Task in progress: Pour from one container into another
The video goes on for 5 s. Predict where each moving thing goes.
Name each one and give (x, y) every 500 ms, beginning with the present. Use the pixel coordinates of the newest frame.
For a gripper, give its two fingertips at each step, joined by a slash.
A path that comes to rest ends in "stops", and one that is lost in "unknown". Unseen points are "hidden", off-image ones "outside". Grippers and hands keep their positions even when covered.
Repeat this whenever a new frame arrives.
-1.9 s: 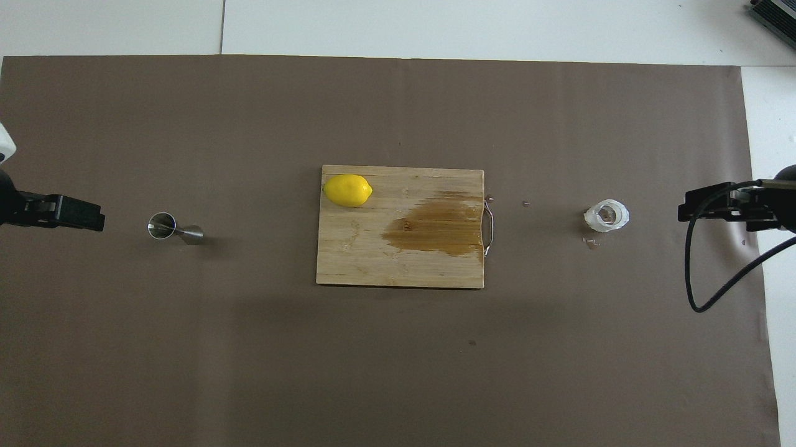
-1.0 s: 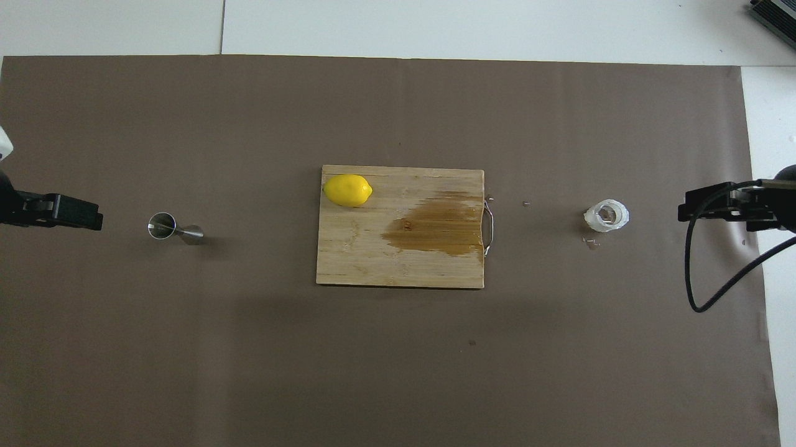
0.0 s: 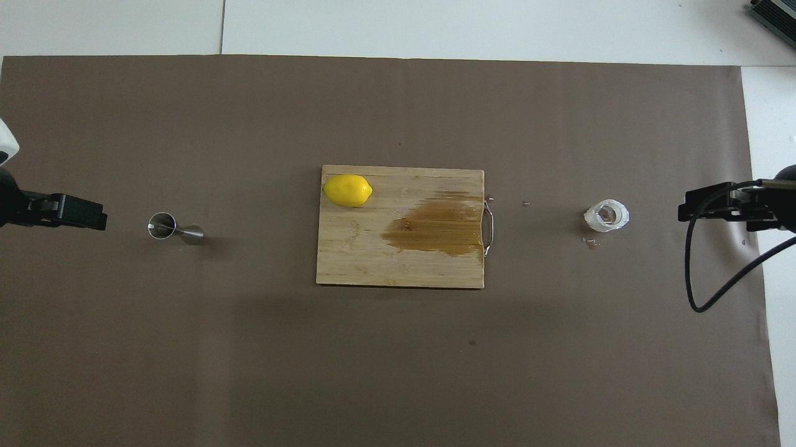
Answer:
robot's left gripper: (96, 221)/(28, 219) (107, 222)/(50, 232) (149, 229)/(103, 256) (154, 247)/(116, 284) (159, 223)/(135, 271) (152, 207)/(135, 257) (158, 204)/(144, 253) (159, 195)/(149, 243) (162, 194)/(152, 241) (164, 194)/(155, 241) (168, 200)/(161, 237)

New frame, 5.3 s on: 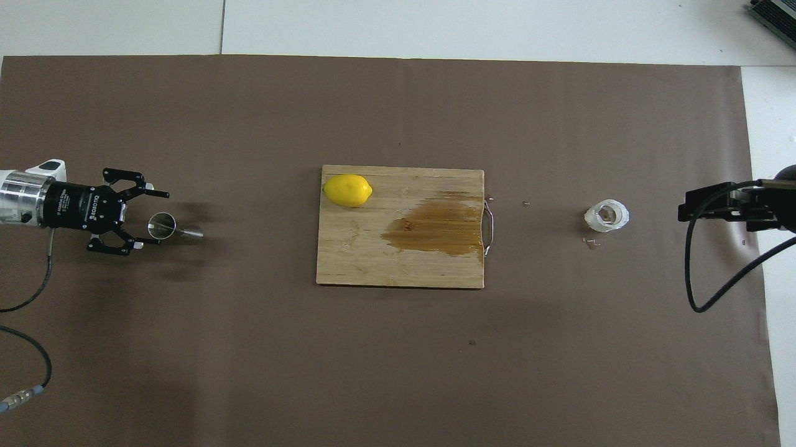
steel jigger: (175, 230) (177, 226) (179, 225) (232, 211) (330, 198) (400, 206) (425, 224) (423, 225) (425, 228) stops
robot's left gripper: (169, 206)/(165, 231) (171, 206)/(166, 231) (190, 198)/(185, 224) (248, 183)/(243, 212) (325, 168)/(328, 198) (404, 184)/(413, 211) (417, 203)/(426, 228) (419, 206)/(427, 230) (419, 206)/(430, 238) (424, 200)/(439, 248) (416, 187)/(430, 241)
robot's right gripper: (748, 222)/(683, 213) (748, 222)/(683, 213) (748, 222)/(683, 213) (748, 222)/(683, 213) (748, 222)/(683, 213) (748, 222)/(683, 213) (748, 222)/(683, 213) (769, 224)/(705, 212) (770, 216)/(705, 207) (776, 198)/(711, 195) (760, 200)/(697, 195)

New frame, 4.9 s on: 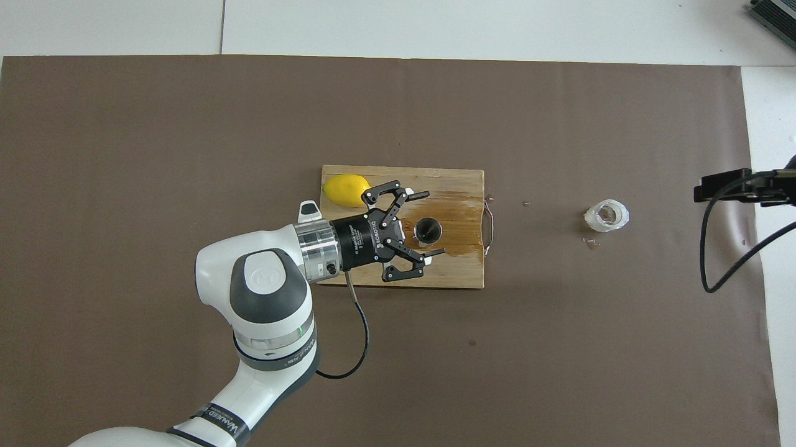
robot's left gripper: (426, 193)/(440, 245) (381, 174)/(387, 230) (343, 172)/(333, 227) (313, 177)/(285, 221) (293, 177)/(250, 198) (242, 177)/(188, 189) (161, 206)/(100, 215) (106, 222)/(36, 232) (97, 219)/(26, 230) (101, 211)/(30, 221) (102, 209)/(32, 219)
robot's right gripper: (762, 198)/(699, 194) (728, 184)/(670, 179) (670, 185)/(620, 192) (650, 174)/(604, 195) (656, 167)/(623, 204) (615, 176)/(593, 219) (619, 194)/(610, 240) (618, 184)/(613, 231) (618, 182)/(614, 228) (613, 186)/(611, 231) (611, 190)/(609, 234)

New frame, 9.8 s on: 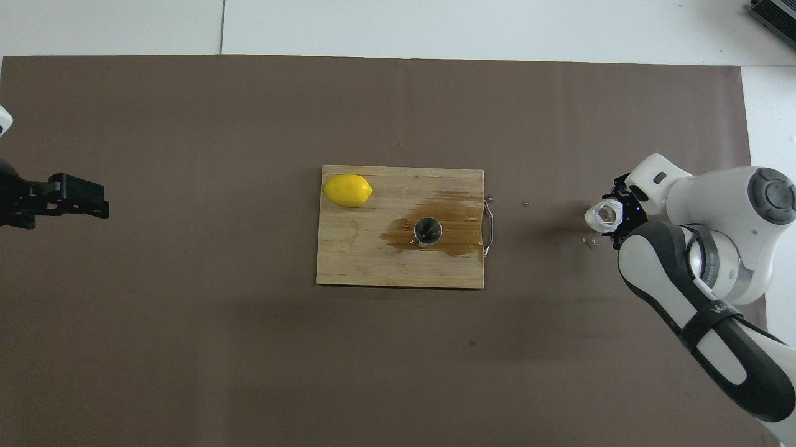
small clear glass: (607, 216) (605, 216) (604, 216) (603, 212) (600, 208) (590, 205) (568, 201) hidden hidden hidden hidden
robot's right gripper: (606, 197)/(605, 231) (605, 202)/(604, 226) (605, 203)/(604, 227) (605, 202)/(604, 226) (601, 192)/(599, 217) (591, 185)/(587, 211) (562, 194)/(556, 221) (537, 209)/(530, 237) (519, 212)/(512, 241) (501, 216)/(495, 246) (479, 222)/(473, 251)

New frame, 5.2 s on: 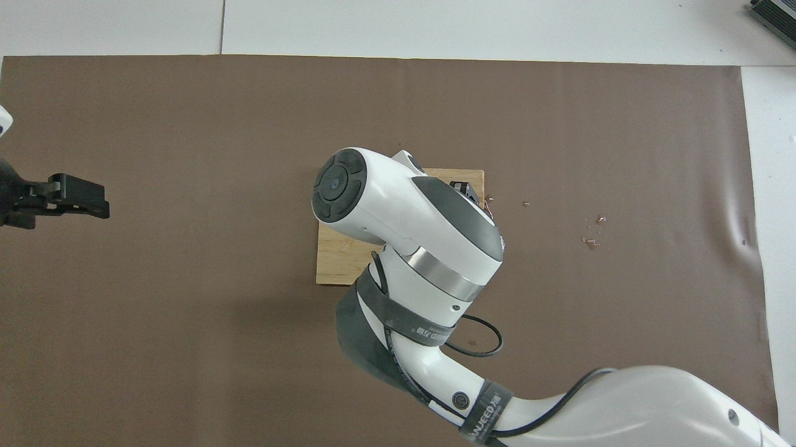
small clear glass: hidden (483, 241) (474, 242) (471, 240) (469, 240) (466, 239) (464, 238) (462, 237) (459, 233) stops
robot's right gripper: (477, 223)/(472, 253) (470, 225)/(466, 254) (467, 224)/(463, 252) (463, 223)/(460, 251) (461, 224)/(459, 252) (463, 221)/(462, 249) (456, 222)/(457, 250) (454, 219)/(456, 248) (450, 216)/(454, 244) stops

